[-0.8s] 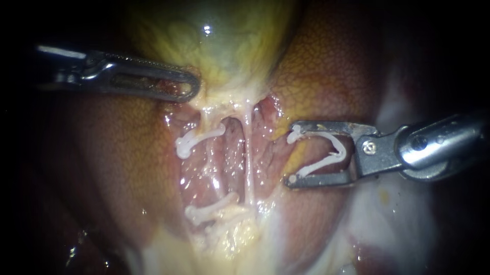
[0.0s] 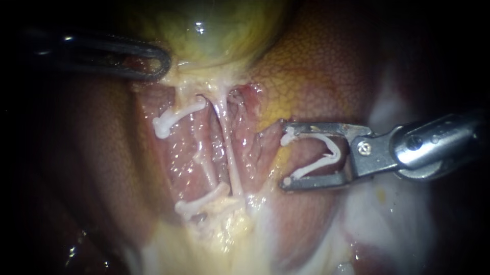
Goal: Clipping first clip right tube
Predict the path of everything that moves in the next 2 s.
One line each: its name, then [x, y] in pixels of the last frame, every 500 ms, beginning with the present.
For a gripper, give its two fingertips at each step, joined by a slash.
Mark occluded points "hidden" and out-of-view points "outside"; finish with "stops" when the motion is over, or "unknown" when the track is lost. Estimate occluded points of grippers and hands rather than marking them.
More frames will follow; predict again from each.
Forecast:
white surgical clip: [311, 155] [281, 154] [247, 170] [241, 189] [237, 205]
right gripper: [286, 128]/[283, 183] [259, 132]/[253, 180] [223, 152]/[219, 194] [214, 174]/[215, 215] [207, 191]/[212, 231]

